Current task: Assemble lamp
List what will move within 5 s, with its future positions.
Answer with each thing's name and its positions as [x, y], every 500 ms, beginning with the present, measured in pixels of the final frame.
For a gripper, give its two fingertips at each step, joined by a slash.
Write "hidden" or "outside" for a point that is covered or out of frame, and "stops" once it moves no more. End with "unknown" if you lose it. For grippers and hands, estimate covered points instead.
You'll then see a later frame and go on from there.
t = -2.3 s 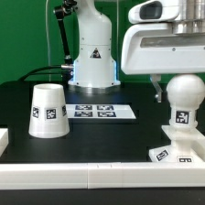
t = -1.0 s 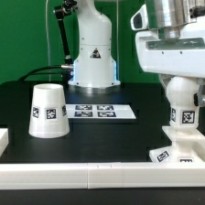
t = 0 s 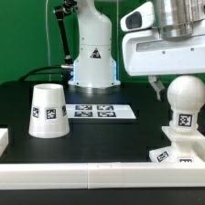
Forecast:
gripper: [168, 100]/outside [166, 103]/outside [169, 101]/outside [172, 103]/[200, 94] [184, 104]/[190, 95] [191, 107]/[183, 97] [189, 107]/[180, 99] [180, 107]/[184, 99] [174, 106]/[193, 101] [169, 105]/[198, 101] [165, 103]/[201, 103]

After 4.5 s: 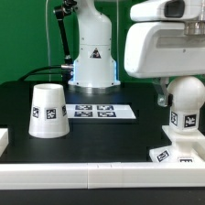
gripper: [169, 105]/[198, 101] [165, 103]/[201, 103] [167, 103]/[203, 105] [172, 102]/[203, 107] [167, 101]/outside [164, 104]/outside [168, 106]/[203, 99] [172, 105]/[195, 95] [182, 108]/[184, 97] [189, 109]/[173, 98] [191, 110]/[178, 100]

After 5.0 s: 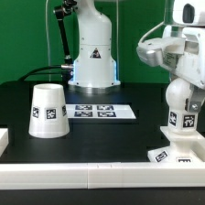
gripper: [191, 110]/[178, 100] [186, 110]/[174, 100] [173, 110]/[185, 102] [169, 108]/[194, 103] [167, 107]/[202, 104] [166, 105]/[203, 106] [168, 104]/[203, 107] [175, 103]/[202, 109] [172, 101]/outside [171, 101]/outside [166, 104]/outside

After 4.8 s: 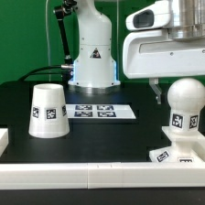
white lamp bulb: [186, 105] [186, 105] [186, 105] [186, 105] [186, 105] [184, 105] [183, 104] [183, 103] [180, 102] [171, 100] [168, 98]
white lamp base: [181, 152] [181, 152] [181, 152] [181, 152] [181, 152] [180, 152] [178, 151] [177, 150] [173, 149] [166, 147] [163, 145]
gripper: [167, 103]/outside [168, 105]/outside [176, 107]/[197, 98] [186, 109]/[185, 98] [194, 109]/[181, 98] [191, 108]/[181, 99] [179, 107]/[188, 100] [174, 105]/[195, 100] [169, 103]/[198, 99] [164, 98]/[198, 94] [145, 81]/[175, 79]

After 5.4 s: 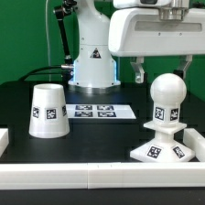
white lamp shade: [49, 112] [49, 112] [49, 112] [49, 112] [49, 112] [50, 112] [52, 113] [53, 113] [61, 108] [98, 97] [105, 84]
gripper: [145, 82]/[176, 80] [107, 83]/[138, 82] [105, 83]/[136, 82] [67, 77]/[100, 77] [55, 79]/[87, 78] [53, 89]/[84, 88] [54, 98]/[79, 97] [64, 97]/[69, 97] [79, 94]/[81, 94] [116, 75]/[118, 75] [117, 69]/[120, 68]

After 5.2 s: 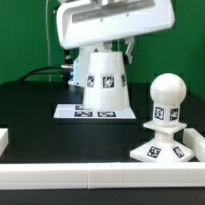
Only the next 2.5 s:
white lamp shade: [106, 82] [134, 40] [154, 59] [169, 79] [158, 93] [150, 102]
white lamp bulb: [168, 98] [168, 98] [168, 98] [167, 97] [159, 96] [151, 97]
white lamp base: [163, 145] [163, 145] [163, 144] [163, 143] [156, 142] [148, 142]
gripper: [123, 60]/[126, 60] [151, 21]/[153, 20] [192, 29]/[195, 28] [187, 60]/[190, 60] [179, 72]/[186, 71] [159, 70]/[193, 65]

